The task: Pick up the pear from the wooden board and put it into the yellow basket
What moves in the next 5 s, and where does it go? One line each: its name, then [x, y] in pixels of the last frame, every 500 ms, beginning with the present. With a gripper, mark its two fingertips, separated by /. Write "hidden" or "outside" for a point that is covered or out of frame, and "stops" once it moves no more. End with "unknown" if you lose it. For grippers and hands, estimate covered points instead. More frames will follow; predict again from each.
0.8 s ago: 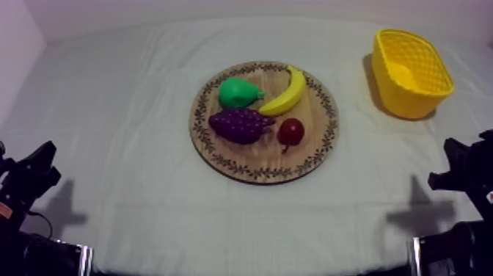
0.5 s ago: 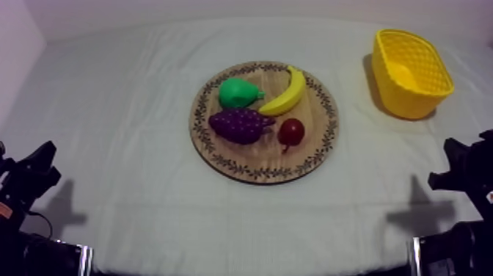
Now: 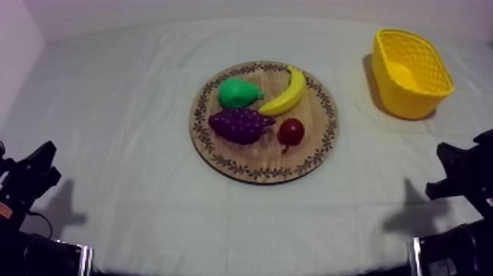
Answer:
green pear: [239, 93] [239, 93] [239, 93] [239, 93] [239, 93] [239, 93] [239, 93] [239, 93] [237, 94] [240, 77] [258, 46]
right gripper: [440, 146]/[428, 190] [431, 138]/[427, 167] [372, 81]/[384, 110] [316, 36]/[338, 61] [272, 34]/[286, 48] [260, 56]/[265, 59] [243, 74]/[246, 86] [239, 81]/[236, 100] [237, 86]/[232, 107] [241, 71]/[239, 92] [257, 43]/[259, 62]

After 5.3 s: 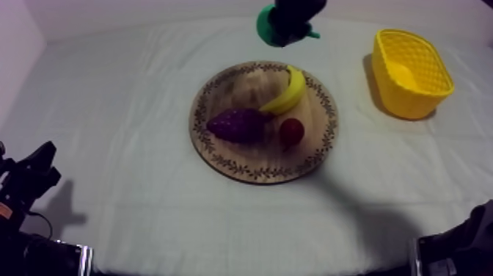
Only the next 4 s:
green pear: [281, 26] [351, 11] [420, 26] [433, 62] [416, 92] stops
right gripper: [276, 25]/[280, 43] [347, 5]/[346, 18] [409, 19]/[425, 29] [421, 53]/[440, 66] [411, 69]/[442, 65] [421, 14]/[429, 32] [441, 34]/[447, 54] [458, 88]/[455, 117] [454, 122]/[447, 145]

